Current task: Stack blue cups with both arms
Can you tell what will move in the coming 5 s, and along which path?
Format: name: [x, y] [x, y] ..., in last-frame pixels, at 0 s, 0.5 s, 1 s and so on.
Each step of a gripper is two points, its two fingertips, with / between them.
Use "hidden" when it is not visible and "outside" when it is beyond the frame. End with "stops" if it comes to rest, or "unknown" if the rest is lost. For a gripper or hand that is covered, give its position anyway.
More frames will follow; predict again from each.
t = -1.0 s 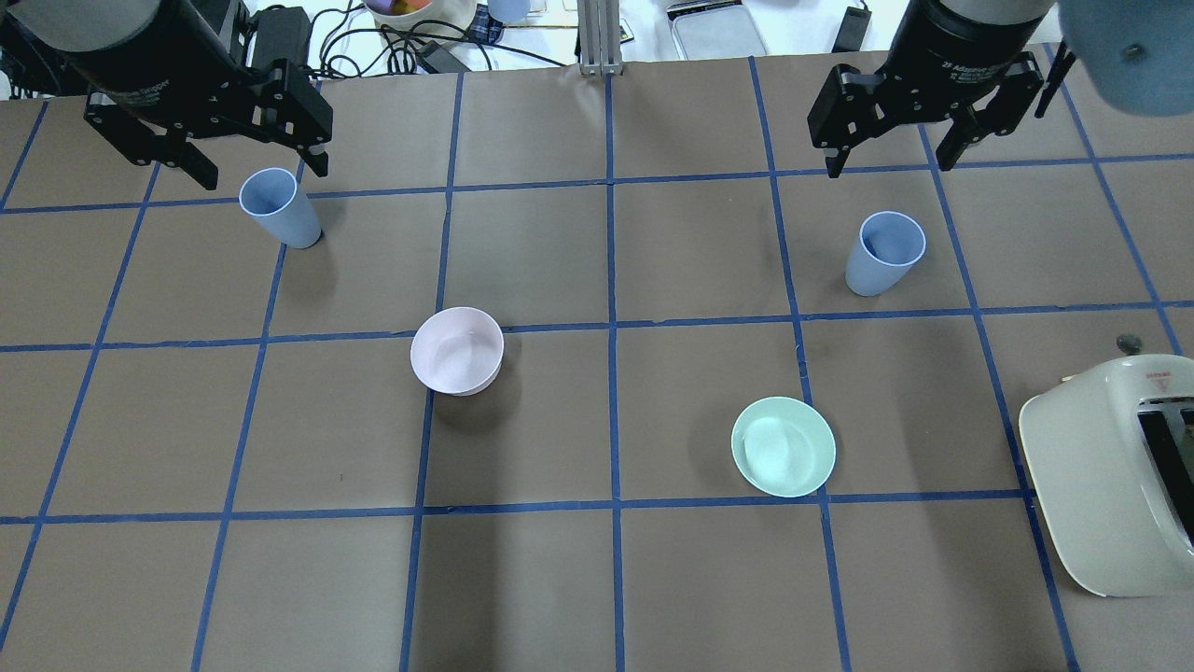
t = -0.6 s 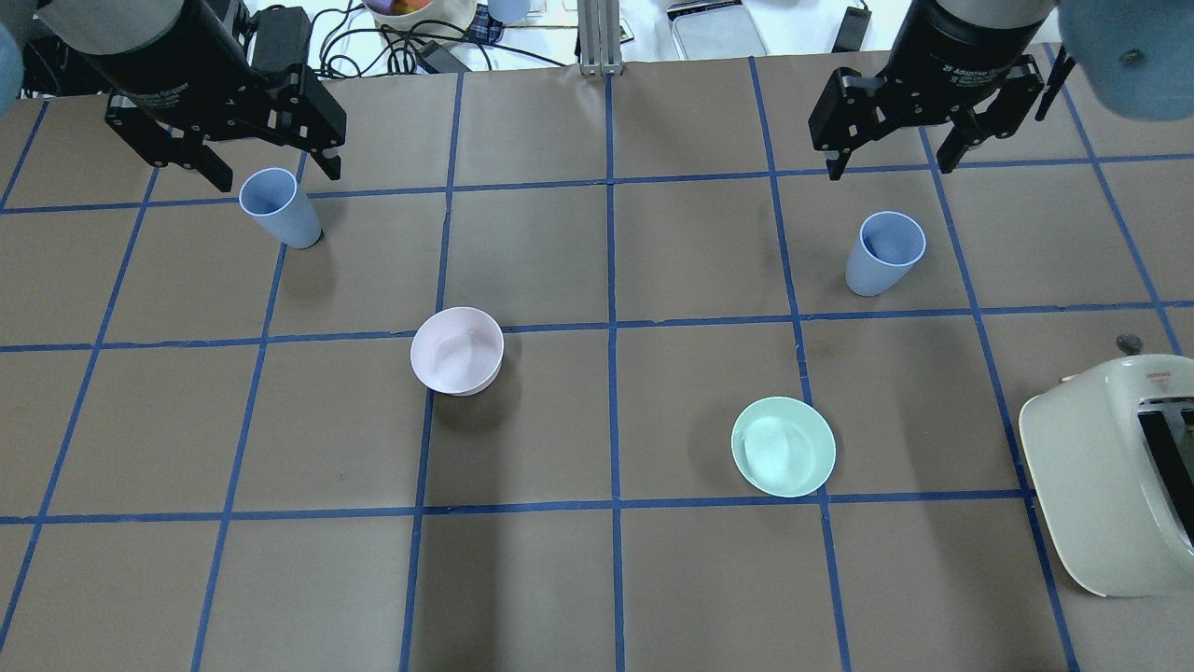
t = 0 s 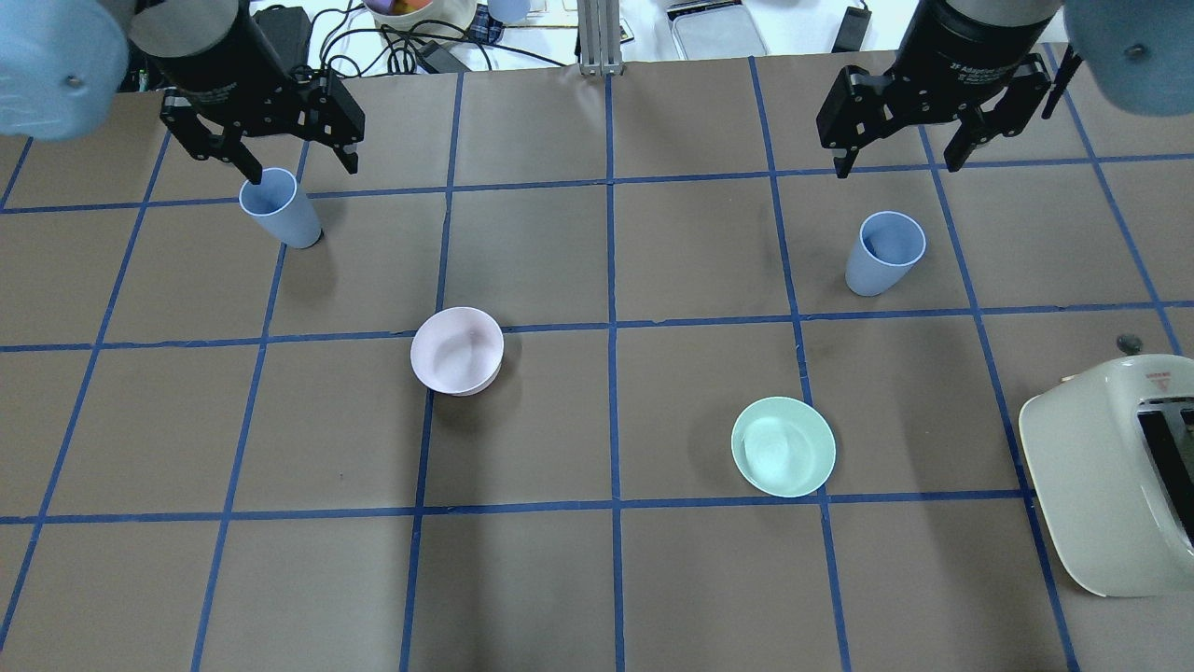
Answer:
blue cup: [282, 207] [282, 207] [282, 207] [337, 212] [415, 218] [493, 225] [574, 266] [599, 282] stops
blue cup: [884, 252] [884, 252] [884, 252] [884, 252] [884, 252] [884, 252] [884, 252] [855, 239] [814, 221] [773, 202] [666, 224]
robot's left gripper: [262, 178]/[350, 167] [262, 190]/[333, 188] [270, 206]/[331, 205] [299, 207]/[312, 207] [351, 182]/[354, 182] [507, 203]/[511, 203] [611, 252]/[614, 251] [629, 282]/[632, 282] [597, 251]/[643, 247] [474, 213]/[554, 204] [346, 206]/[441, 196]
robot's right gripper: [842, 169]/[943, 164] [842, 171]/[941, 167] [857, 159]/[953, 156] [918, 159]/[1003, 160] [907, 197]/[982, 199] [892, 221]/[959, 223] [893, 250]/[938, 250] [913, 235]/[916, 235] [878, 196]/[881, 196] [816, 193]/[820, 193] [696, 223]/[699, 224]

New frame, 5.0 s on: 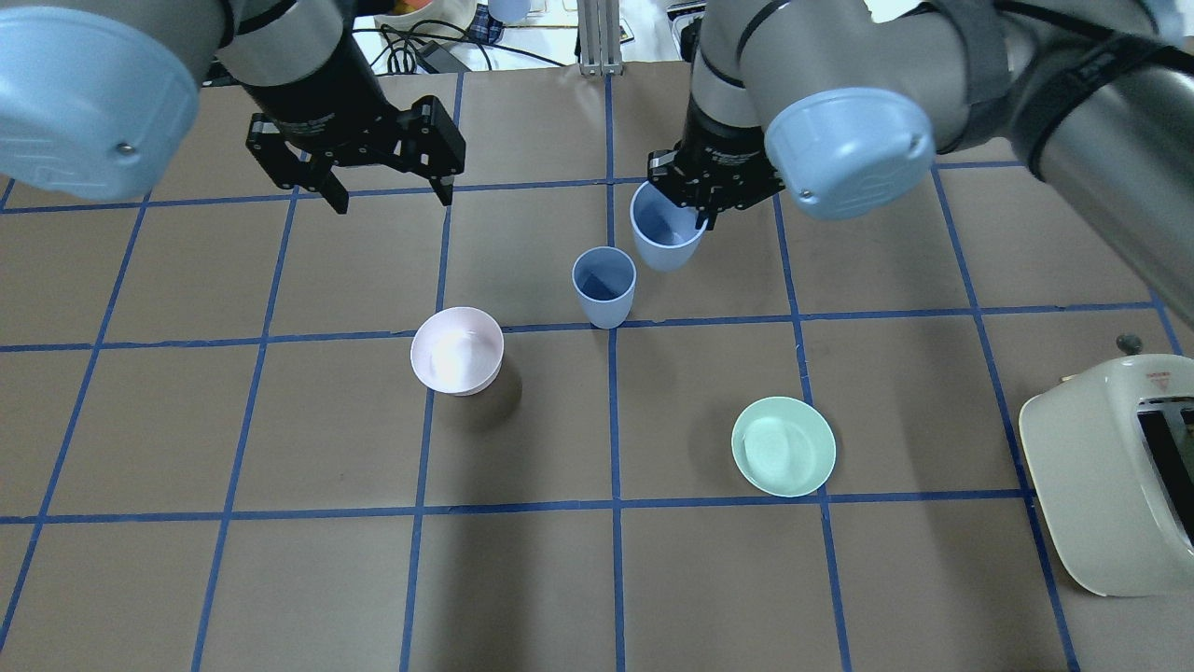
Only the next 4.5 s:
blue cup: [666, 224] [602, 242] [599, 237] [600, 243] [599, 248] [602, 257] stops
robot's left gripper: [346, 206]/[441, 196] [305, 203]/[401, 193] stops
robot's right gripper: [696, 223]/[699, 224] [633, 235]/[637, 236] [632, 231]/[635, 232] [632, 240]/[636, 240] [631, 245]/[634, 245] [619, 229]/[664, 231] [705, 152]/[793, 148] [804, 140]/[903, 131] [822, 174]/[920, 162] [820, 169]/[918, 157]

